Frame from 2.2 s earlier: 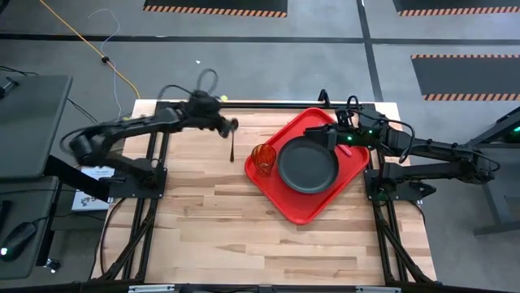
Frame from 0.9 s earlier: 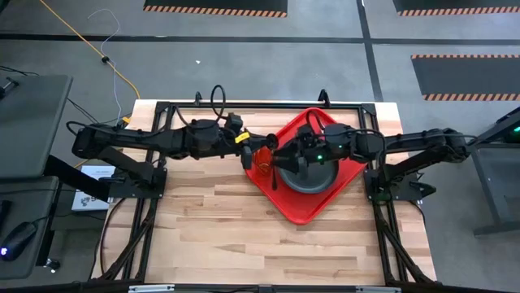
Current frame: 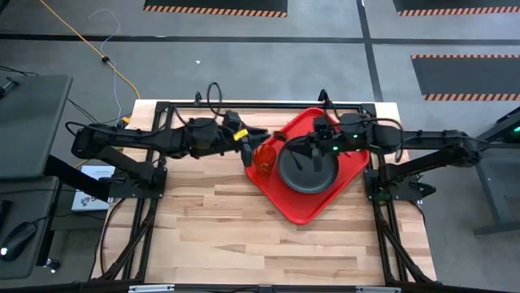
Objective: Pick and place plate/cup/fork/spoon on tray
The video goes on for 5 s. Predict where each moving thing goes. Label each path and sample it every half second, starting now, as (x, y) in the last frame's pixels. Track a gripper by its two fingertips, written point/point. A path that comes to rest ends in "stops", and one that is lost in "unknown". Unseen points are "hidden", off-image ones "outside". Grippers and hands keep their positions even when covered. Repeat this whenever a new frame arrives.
dark-handled spoon: (289, 150) (329, 137) (330, 139) (330, 141) stops
robot's left gripper: (269, 131)/(271, 134) (237, 97)/(241, 106) (222, 101)/(223, 112) (221, 104)/(220, 115) stops
robot's right gripper: (287, 148)/(287, 148) (324, 137)/(324, 137) (343, 138)/(343, 138) (340, 139)/(340, 139) (330, 139)/(330, 139) (337, 130)/(337, 130) (336, 132)/(336, 132) (335, 135)/(335, 135) (327, 139)/(327, 139) stops

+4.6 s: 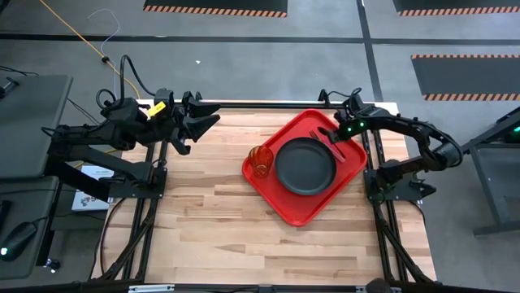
robot's left gripper: (221, 106)/(220, 116) (221, 106)/(220, 116) (221, 106)/(220, 116) (221, 107)/(220, 117) (221, 107)/(220, 117) (222, 109)/(221, 119) (214, 109)/(216, 119) (209, 142)/(209, 143) (201, 162)/(201, 162) (200, 166)/(200, 166) (203, 168)/(203, 168)
robot's right gripper: (329, 140)/(329, 140) (327, 142)/(327, 142) (327, 143)/(327, 143) (326, 142)/(328, 142) (327, 139)/(331, 137) (334, 135)/(338, 133) (326, 131)/(328, 130) (321, 122)/(321, 121) (322, 121)/(322, 121) (324, 127)/(324, 127) (339, 149)/(339, 149)

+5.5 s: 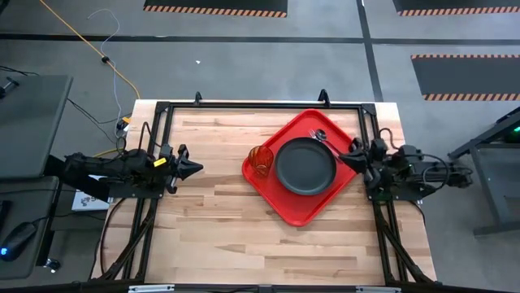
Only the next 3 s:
robot's right gripper: (341, 157)/(341, 157) (327, 161)/(327, 161) stops

